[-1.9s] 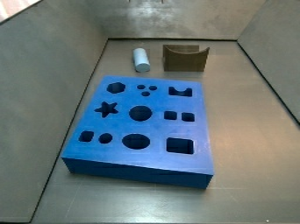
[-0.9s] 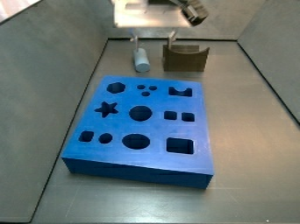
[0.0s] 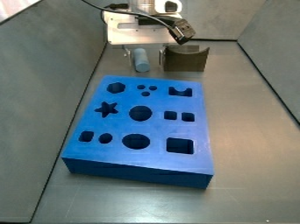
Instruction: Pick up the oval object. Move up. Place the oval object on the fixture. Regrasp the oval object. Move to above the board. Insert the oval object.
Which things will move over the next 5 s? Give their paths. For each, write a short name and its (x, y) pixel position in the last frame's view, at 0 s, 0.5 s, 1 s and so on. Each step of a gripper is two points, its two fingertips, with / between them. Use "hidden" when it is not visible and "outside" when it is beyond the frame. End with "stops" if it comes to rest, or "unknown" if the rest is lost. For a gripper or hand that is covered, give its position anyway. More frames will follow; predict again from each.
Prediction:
light blue oval peg: (141, 60) (139, 60) (138, 60) (137, 60) (137, 59) (137, 42) (137, 25) (138, 11) (141, 7) (158, 18) (172, 17)
gripper: (160, 65)/(133, 66) (153, 67)/(127, 69) (145, 68)/(133, 69) (145, 68)/(133, 68) (145, 67)/(133, 67) (145, 52)/(133, 52) (146, 36)/(133, 37) (146, 15)/(132, 15) (151, 17)/(136, 16) (166, 28)/(151, 27) (178, 33)/(164, 32)

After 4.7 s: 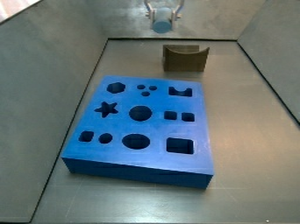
light blue oval peg: (163, 20) (178, 15) (188, 6) (189, 4) (187, 17) (185, 38) (185, 50) stops
gripper: (171, 30)/(157, 30) (183, 34)/(168, 33) (199, 8)/(184, 9) (199, 6)/(184, 7) (197, 16)/(183, 16) (194, 43)/(181, 42) (194, 53)/(181, 52) (202, 50)/(174, 49) (208, 29)/(177, 27) (213, 12)/(180, 9) (215, 3)/outside

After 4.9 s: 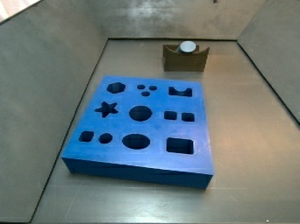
gripper: (215, 2)/outside (214, 3)/outside (212, 2)/outside outside outside outside (201, 20)/(171, 18) (198, 39)/(170, 39) (197, 50)/(171, 50) (192, 50)/(176, 50) (193, 36)/(181, 36)

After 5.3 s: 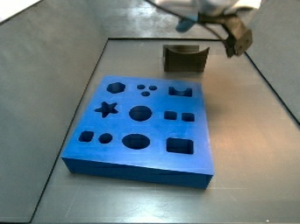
light blue oval peg: (188, 21) (189, 9) hidden hidden hidden hidden (137, 6) (136, 31) (145, 72) (141, 87) (136, 114)
gripper: (195, 23)/(182, 22) outside outside outside outside outside outside (151, 21)/(121, 19) (162, 66)/(133, 63) (157, 83)/(130, 81) (152, 109)/(125, 106)

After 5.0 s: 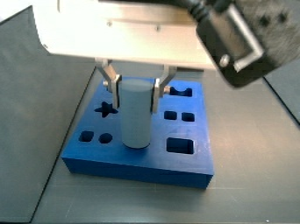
light blue oval peg: (136, 114) (136, 112) (133, 110) (129, 114) (134, 115) (140, 114) (137, 117) (135, 117) (131, 119) (132, 122) (140, 124)
blue board with shaped holes: (141, 128) (141, 128) (141, 128) (141, 128) (141, 128) (141, 128) (141, 127) (140, 126) (137, 123) (137, 120) (142, 117)
gripper: (152, 109)/(125, 106) (152, 108)/(126, 105) (150, 104)/(124, 101) (144, 110)/(119, 107) (154, 110)/(129, 108) (156, 109)/(131, 106) (153, 111)/(128, 109) (149, 115)/(125, 112) (144, 113)/(121, 110) (143, 121)/(121, 119) (154, 125)/(132, 123)

